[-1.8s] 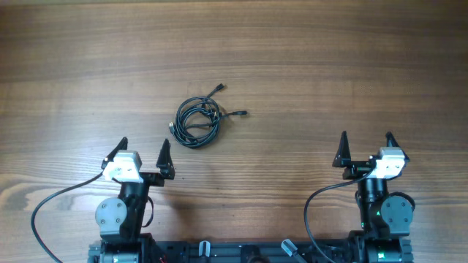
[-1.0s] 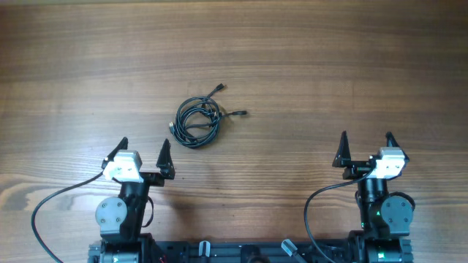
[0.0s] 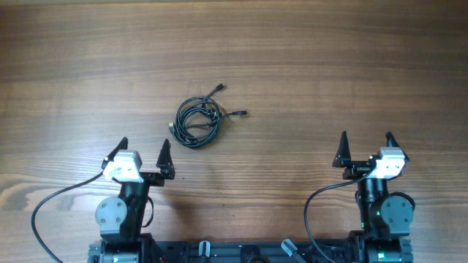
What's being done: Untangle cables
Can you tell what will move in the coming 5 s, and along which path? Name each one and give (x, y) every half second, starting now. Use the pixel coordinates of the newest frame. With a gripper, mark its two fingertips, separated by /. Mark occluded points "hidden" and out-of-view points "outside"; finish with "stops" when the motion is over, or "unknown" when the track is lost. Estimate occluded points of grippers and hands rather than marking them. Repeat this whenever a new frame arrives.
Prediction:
robot's left gripper: (127, 138)/(165, 140) (127, 138)/(165, 140) (127, 138)/(165, 140) (127, 138)/(165, 140) (127, 138)/(165, 140) (127, 138)/(165, 140) (124, 134)/(164, 137) (113, 124)/(158, 136) (145, 101)/(178, 95) (203, 129)/(203, 129) (214, 114)/(214, 114)

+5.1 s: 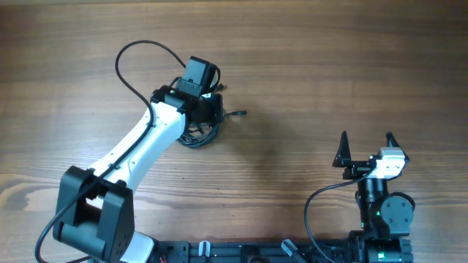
tangled black cables: (199, 120) (203, 121) (206, 122) (208, 123) (208, 123) (212, 122) (218, 122) (224, 119) (229, 114) (233, 110) (234, 109)
robot's left gripper: (212, 110)/(212, 110) (212, 122)/(213, 122) (206, 119)/(218, 121) (214, 112)/(215, 111) (209, 132)/(218, 124) (218, 138)/(224, 129) (220, 135)/(221, 133) (217, 126)/(217, 126) (220, 117)/(220, 117) stops

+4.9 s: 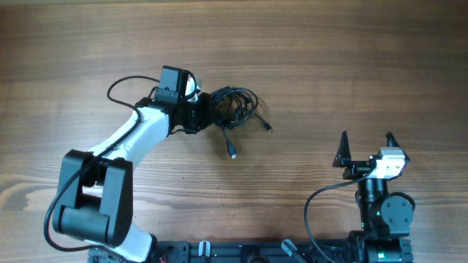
tangled black cables: (233, 110) (238, 102) (239, 102) (239, 103) (239, 103) (239, 103) (247, 104) (245, 107) (238, 112) (232, 119) (231, 119)
robot's left gripper: (221, 116)/(221, 116) (226, 105)/(226, 105) (226, 106)/(226, 105) (226, 106)/(226, 106) (226, 106)/(226, 106) (227, 106)/(227, 106) (239, 108)/(239, 108) (238, 110)/(238, 110) (225, 110)/(225, 110) (203, 106)/(203, 106) (218, 118)/(227, 107)
robot's right gripper: (345, 133)/(387, 133) (331, 136)/(369, 132) (314, 136)/(343, 122) (270, 111)/(279, 121) (237, 117)/(242, 128) (238, 112)/(242, 126) (243, 117)/(245, 124) (249, 127)/(249, 128) (243, 129)/(243, 130) (247, 145)/(248, 145) (244, 137)/(244, 137)

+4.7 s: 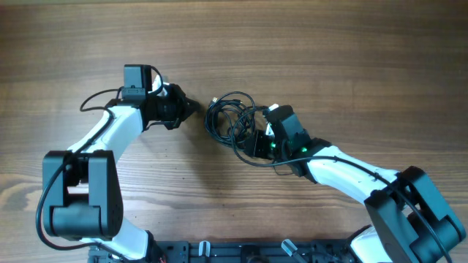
tangled black cables: (230, 121) (231, 117) (232, 113) (233, 110) (235, 111) (236, 115) (233, 117) stops
robot's left gripper: (200, 106)/(200, 105) (226, 125)/(235, 116) (231, 127)/(237, 121) (235, 127)/(238, 124) (235, 125)/(235, 125) (222, 114)/(222, 114) (214, 116)/(217, 112) (204, 112)/(221, 97) (203, 106)/(225, 104) (209, 105)/(227, 108) (217, 109)/(217, 109)
robot's right gripper: (247, 143)/(248, 143) (244, 135)/(245, 135) (251, 127)/(252, 127) (246, 125)/(247, 126) (247, 131)/(248, 131) (248, 140)/(248, 141) stops

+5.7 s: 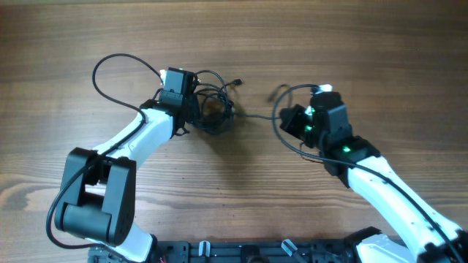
tangled black cables: (221, 107) (222, 106) (225, 104) (230, 103) (235, 103) (235, 103) (233, 104) (229, 107) (229, 107) (231, 106) (233, 104)
robot's left gripper: (183, 106)/(184, 106) (185, 105)/(186, 105) (194, 103)/(195, 102) (203, 103)/(204, 103) (216, 112)/(219, 109) (189, 114)/(207, 98) (205, 105)/(225, 103) (210, 111)/(210, 111) (207, 110)/(207, 110) (212, 111)/(212, 110) (214, 104)/(214, 104)
robot's right gripper: (284, 112)/(284, 113) (294, 119)/(295, 120) (291, 124)/(298, 128) (271, 118)/(284, 125) (262, 124)/(275, 131) (252, 130)/(266, 136) (249, 132)/(264, 139) (249, 130)/(262, 134) (241, 139)/(254, 145) (241, 129)/(246, 132) (246, 124)/(253, 128)

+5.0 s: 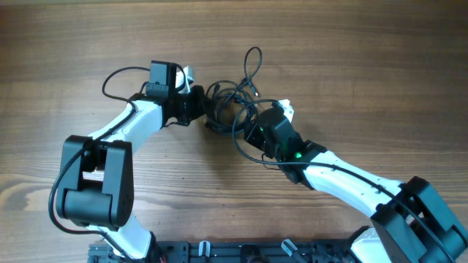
tangled black cables: (233, 104) (239, 101) (236, 102) (239, 103) (243, 104) (240, 113) (228, 118) (213, 115) (217, 116) (227, 119) (236, 122)
robot's left gripper: (214, 104)/(214, 104) (224, 102)/(224, 102) (218, 104)/(218, 104) (205, 104)/(206, 104) (185, 104)/(185, 104) (170, 106)/(170, 106) (156, 107)/(156, 107) (154, 105)/(154, 105) (157, 104)/(158, 104) stops
robot's right gripper: (246, 124)/(253, 128) (248, 119)/(255, 123) (243, 113)/(243, 113) (274, 96)/(274, 97) (319, 98)/(319, 98) (339, 136)/(339, 136) (363, 140)/(370, 146) (312, 128)/(325, 135) (233, 147)/(248, 143) (234, 148)/(235, 148) (306, 126)/(307, 126)

